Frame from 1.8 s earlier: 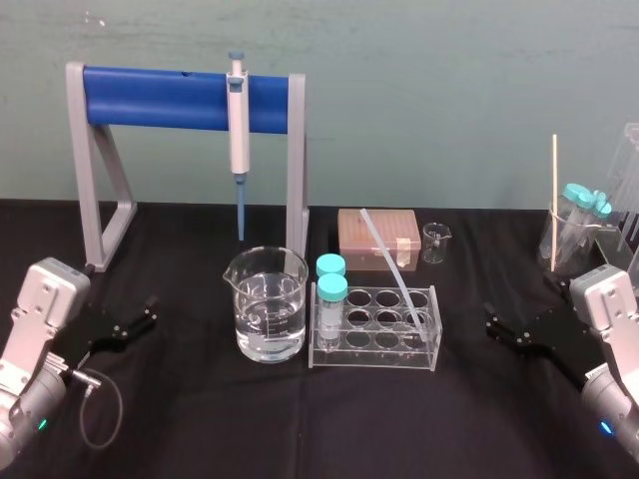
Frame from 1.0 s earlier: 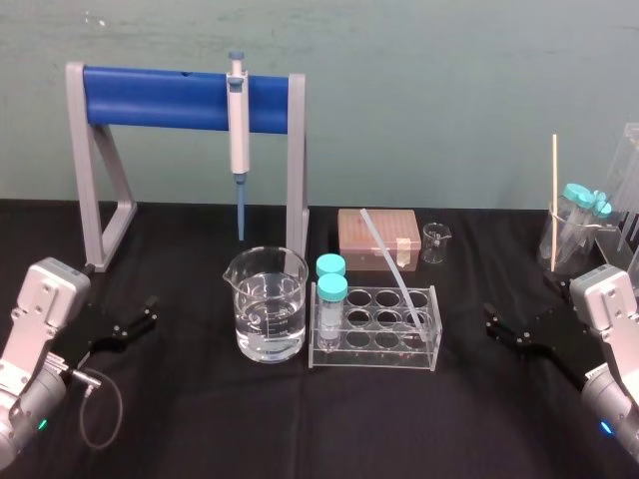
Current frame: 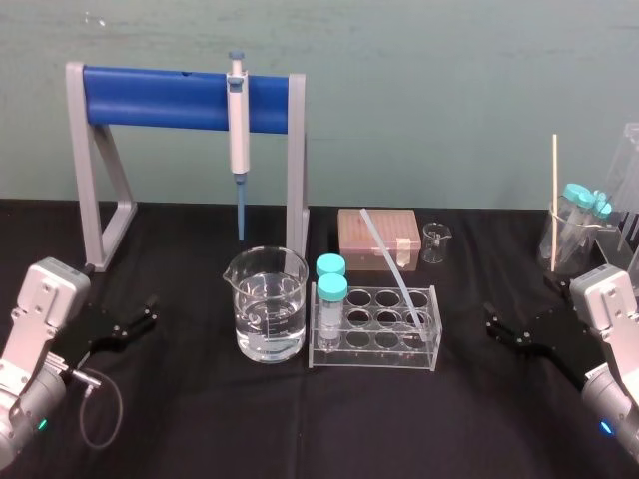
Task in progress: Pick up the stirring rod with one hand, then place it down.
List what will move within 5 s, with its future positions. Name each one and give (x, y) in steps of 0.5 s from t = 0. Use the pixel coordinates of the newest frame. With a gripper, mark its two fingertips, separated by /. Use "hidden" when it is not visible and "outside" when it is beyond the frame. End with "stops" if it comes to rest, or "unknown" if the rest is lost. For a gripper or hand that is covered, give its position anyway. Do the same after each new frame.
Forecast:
robot's right gripper: (487, 302)/(542, 275) (487, 302)/(542, 275) (484, 299)/(538, 270) (457, 278)/(505, 242) (430, 270)/(472, 234) (406, 259)/(443, 223) (380, 259)/(413, 222) (365, 250)/(396, 214) (353, 252)/(382, 215) (353, 251)/(383, 214) (357, 245)/(378, 219)

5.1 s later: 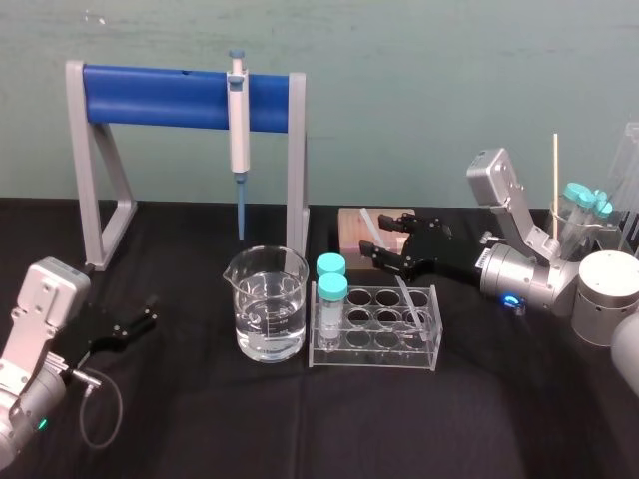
translucent plastic stirring rod: (396, 275) (400, 273) (400, 273) (404, 234) (410, 214) (423, 223) (433, 232) stops
robot's right gripper: (359, 243)/(376, 221) (369, 235)/(373, 230) (369, 233)/(372, 230) (377, 189)/(381, 186) (388, 155)/(392, 151) (411, 170)/(416, 166) (418, 187)/(423, 183) stops

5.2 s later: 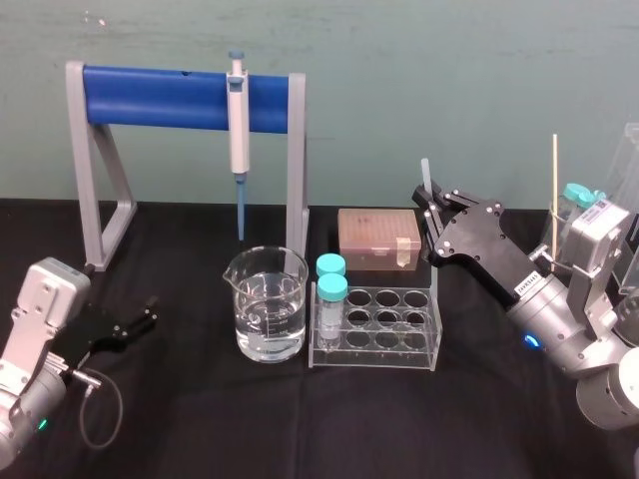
translucent plastic stirring rod: (433, 233) (433, 233) (430, 235) (425, 237) (411, 238) (403, 247) (402, 261) (405, 266) (403, 265) (397, 279) (397, 279)
robot's right gripper: (417, 186)/(422, 183) (417, 186)/(422, 183) (414, 187)/(419, 183) (407, 188)/(411, 184) (394, 193)/(398, 189) (384, 208)/(388, 205) (382, 223)/(385, 219) (388, 228)/(392, 225) (386, 228)/(391, 224) (374, 232)/(396, 213) (366, 240)/(405, 206)

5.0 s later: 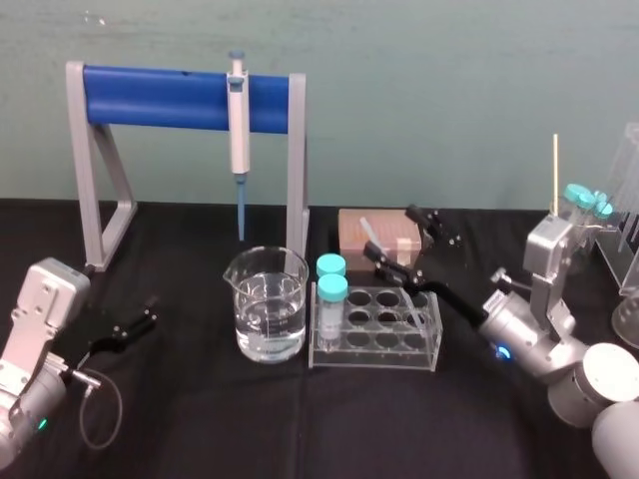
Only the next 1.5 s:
robot's right gripper: (366, 240)/(405, 206) (393, 203)/(446, 176) (431, 232)/(482, 230) (431, 263)/(479, 269)

